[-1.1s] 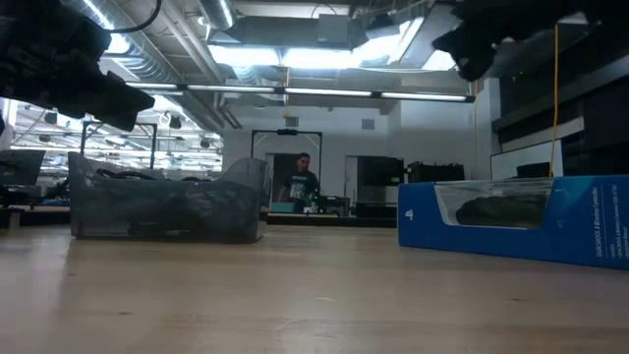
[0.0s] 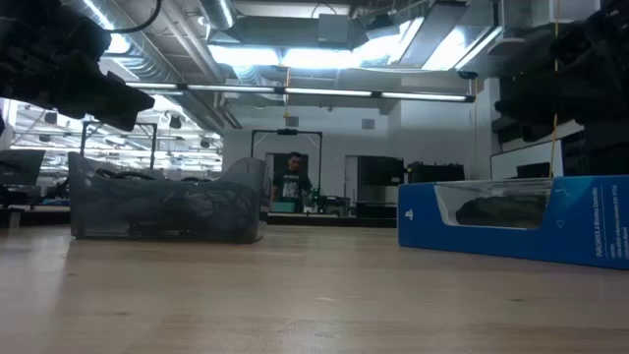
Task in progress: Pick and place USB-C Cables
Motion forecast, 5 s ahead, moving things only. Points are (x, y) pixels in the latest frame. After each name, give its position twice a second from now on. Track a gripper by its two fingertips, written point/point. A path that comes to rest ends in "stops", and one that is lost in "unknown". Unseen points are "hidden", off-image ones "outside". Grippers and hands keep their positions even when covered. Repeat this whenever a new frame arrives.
robot's left gripper: (154, 104)/(150, 101) (154, 103)/(150, 101) (154, 104)/(150, 102) (153, 103)/(149, 101) (153, 103)/(149, 101) (153, 103)/(149, 101) (153, 103)/(149, 101) (153, 103)/(149, 101) (161, 116)/(157, 114) stops
robot's right gripper: (518, 89)/(495, 107) (531, 41)/(505, 64) (522, 48)/(500, 71) (523, 63)/(500, 85) stops

